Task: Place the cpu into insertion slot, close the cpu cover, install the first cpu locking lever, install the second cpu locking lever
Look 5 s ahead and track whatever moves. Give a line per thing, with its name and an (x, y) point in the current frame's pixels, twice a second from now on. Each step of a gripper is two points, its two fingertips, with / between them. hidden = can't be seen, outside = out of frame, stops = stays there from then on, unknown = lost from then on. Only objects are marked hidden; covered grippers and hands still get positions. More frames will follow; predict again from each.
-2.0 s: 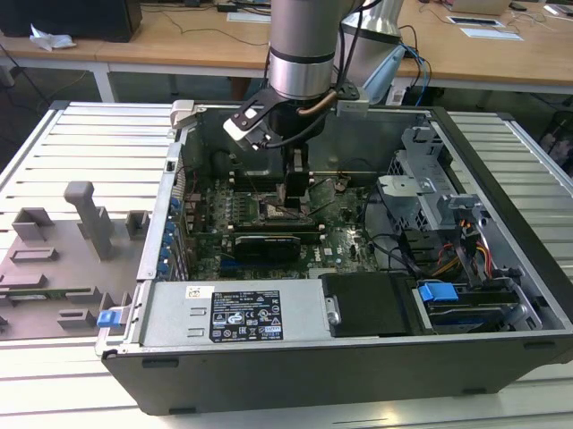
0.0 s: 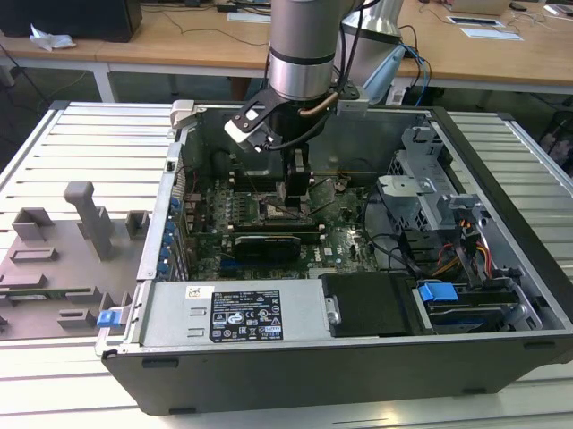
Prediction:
gripper: (292, 206)/(289, 187) (292, 206)/(289, 187) (291, 206)/(288, 188) (290, 205)/(287, 187) (290, 207)/(287, 189) (289, 209)/(287, 190) (289, 210)/(287, 192) (289, 212)/(286, 194) (289, 214)/(286, 196) stops

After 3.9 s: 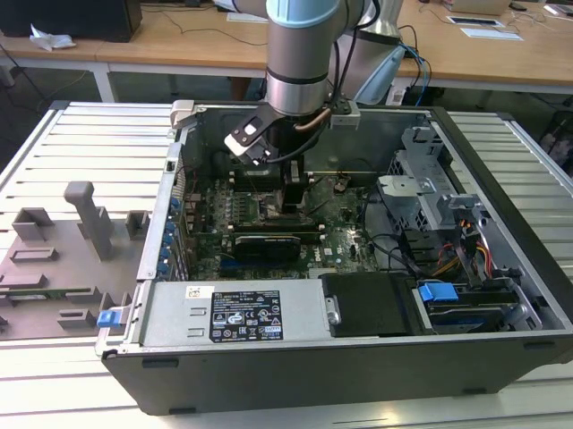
gripper: (289, 214)/(286, 195) (289, 216)/(286, 198) (288, 218)/(286, 200) (283, 218)/(281, 199) stops

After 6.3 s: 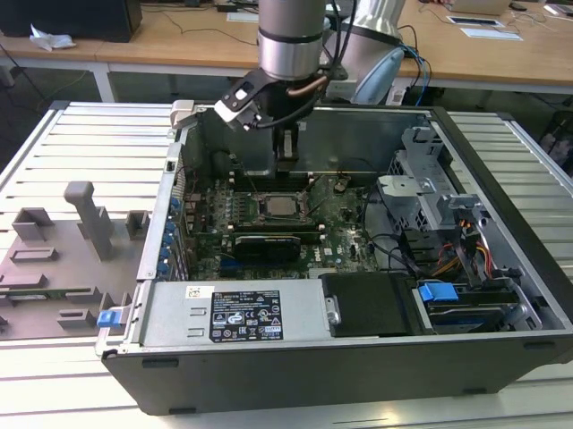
gripper: (282, 180)/(282, 180) (283, 167)/(283, 166) (283, 165)/(283, 165) (283, 165)/(283, 165) (299, 165)/(299, 165) (318, 165)/(317, 165) (329, 165)/(329, 165) (343, 173)/(343, 173) (341, 180)/(341, 180) (340, 185)/(340, 185) (332, 188)/(332, 188)

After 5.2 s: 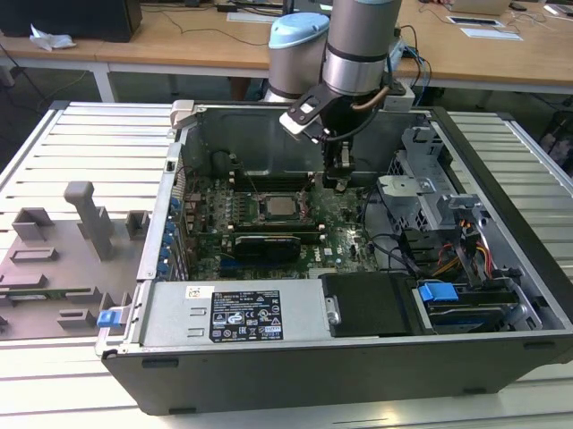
metal CPU socket cover: (306, 193) (303, 192) (301, 192) (297, 194) (286, 203) (282, 206) stops
gripper: (329, 188)/(329, 187) (319, 187)/(319, 187) (314, 187)/(314, 186) (312, 187)/(312, 186) (307, 188)/(307, 187) (288, 195)/(288, 194) (274, 200)/(274, 200) (265, 206)/(265, 205) stops

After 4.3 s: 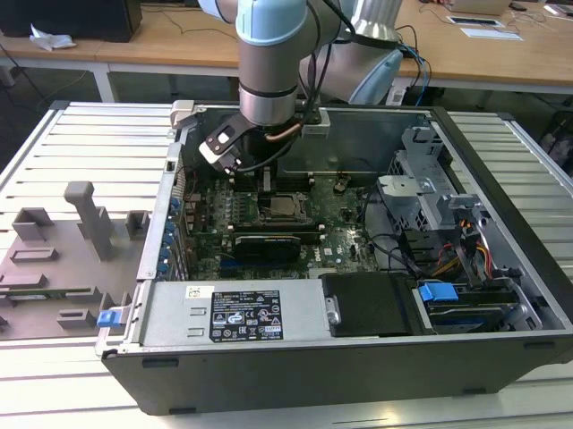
gripper: (263, 207)/(263, 207) (264, 206)/(264, 206) (275, 205)/(275, 205) (284, 198)/(284, 198) (286, 183)/(286, 182) (286, 176)/(286, 175) stops

